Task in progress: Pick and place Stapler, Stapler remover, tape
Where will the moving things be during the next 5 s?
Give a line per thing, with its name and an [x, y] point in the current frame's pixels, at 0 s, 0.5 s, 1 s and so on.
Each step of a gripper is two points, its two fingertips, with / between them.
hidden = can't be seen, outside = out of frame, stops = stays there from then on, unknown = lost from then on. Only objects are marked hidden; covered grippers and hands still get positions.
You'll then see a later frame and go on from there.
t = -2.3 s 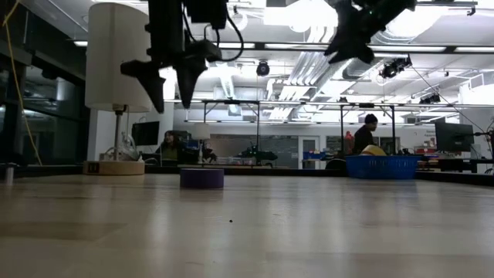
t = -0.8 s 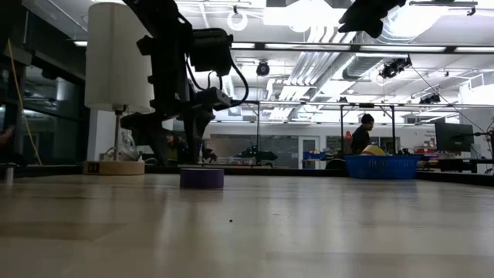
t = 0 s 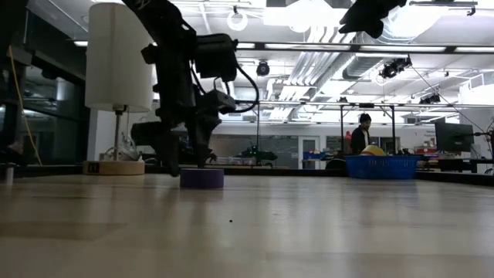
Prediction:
purple tape roll: [202, 178] [201, 178] [188, 174] [217, 158] [265, 98] hidden hidden hidden hidden hidden hidden
robot's left gripper: [174, 175]/[198, 168] [167, 184]/[189, 180] [173, 184]/[176, 183] [204, 167]/[207, 166] [257, 110]/[260, 109] [278, 41]/[280, 40] outside outside outside outside outside
robot's right gripper: [337, 23]/[337, 30] [338, 23]/[338, 31] [338, 23]/[338, 31] [338, 23]/[338, 31] [338, 23]/[338, 31] [337, 14]/[336, 23] outside outside outside outside outside

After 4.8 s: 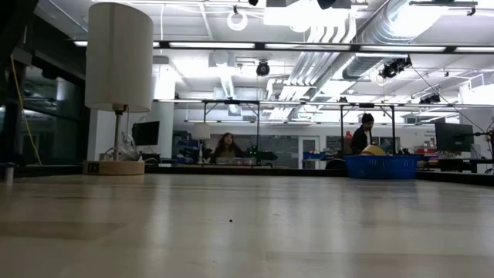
purple tape roll: hidden [306, 1] [318, 28] [337, 64] [358, 101] [378, 139] [383, 150] [382, 153] hidden hidden hidden
robot's left gripper: outside [291, 0]/outside [261, 18]/[274, 11] [241, 35]/[252, 31] [232, 58]/[240, 55] [215, 58]/[223, 52] [199, 51]/[206, 39] [199, 50]/[204, 37] [188, 39]/[191, 25] [172, 33]/[175, 17] [164, 28]/[160, 5]
robot's right gripper: outside outside [311, 20]/[310, 22] [323, 79]/[324, 80] [358, 125]/[360, 125] [369, 136]/[372, 136] [376, 148]/[378, 148] [373, 149]/[378, 149] [368, 146]/[382, 147] [358, 109]/[372, 113] [327, 54]/[334, 62]

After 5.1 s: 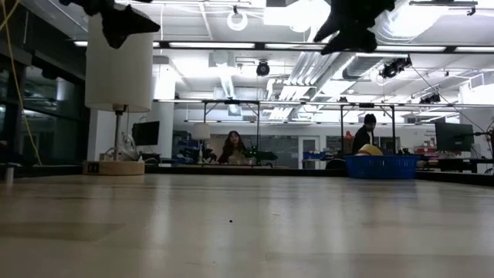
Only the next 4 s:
robot's left gripper: [160, 25]/outside [146, 34]/[140, 4] [141, 52]/[133, 23] [149, 62]/[144, 38] [143, 90]/[138, 70] [133, 89]/[126, 70] [131, 85]/[122, 61] stops
robot's right gripper: [315, 44]/[322, 55] [351, 26]/[348, 47] [385, 35]/[379, 56] [389, 42]/[383, 62] [382, 66]/[379, 82] [382, 66]/[377, 81] stops

